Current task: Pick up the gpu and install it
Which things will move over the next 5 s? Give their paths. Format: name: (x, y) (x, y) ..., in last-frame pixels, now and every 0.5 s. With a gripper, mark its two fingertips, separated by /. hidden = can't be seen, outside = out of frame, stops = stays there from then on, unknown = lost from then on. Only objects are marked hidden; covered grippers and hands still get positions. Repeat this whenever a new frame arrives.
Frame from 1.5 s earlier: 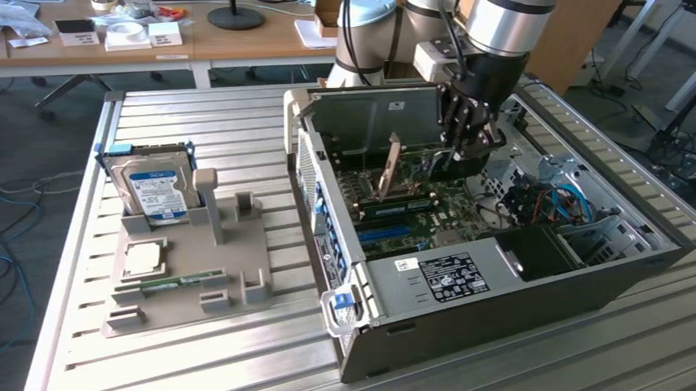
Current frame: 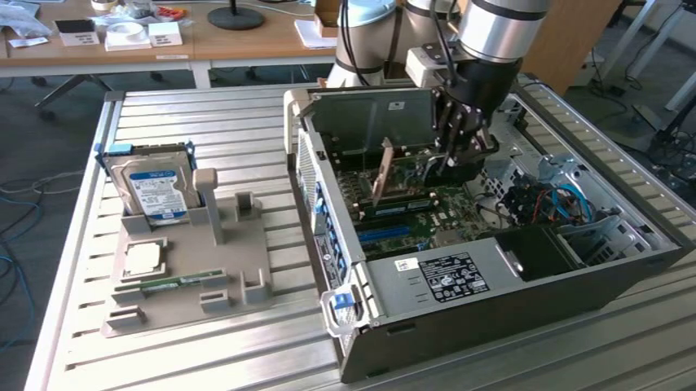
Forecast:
graphics card: (430, 171) (426, 174) (422, 177) (420, 181) (420, 182) (420, 185) (420, 187) (419, 189) (419, 191) stops
robot gripper: (451, 165)/(447, 159) (447, 168)/(443, 162) (443, 171)/(440, 164) (441, 174)/(438, 168) (441, 177)/(437, 170) (440, 179)/(437, 173) (440, 182)/(437, 175) (440, 184)/(436, 177) (439, 186)/(436, 179) stops

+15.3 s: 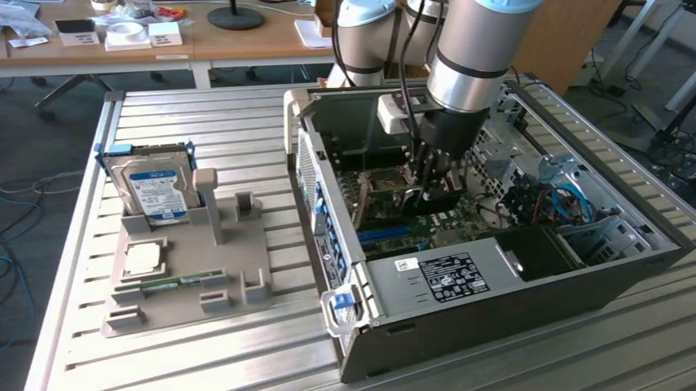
graphics card: (410, 204) (408, 205) (406, 207) (404, 208) (402, 209) (401, 210) (399, 211) stops
robot gripper: (427, 199)/(424, 192) (425, 200)/(422, 193) (423, 201)/(420, 195) (421, 202)/(418, 196) (420, 204)/(416, 197) (418, 205)/(415, 198) (417, 206)/(413, 199) stops

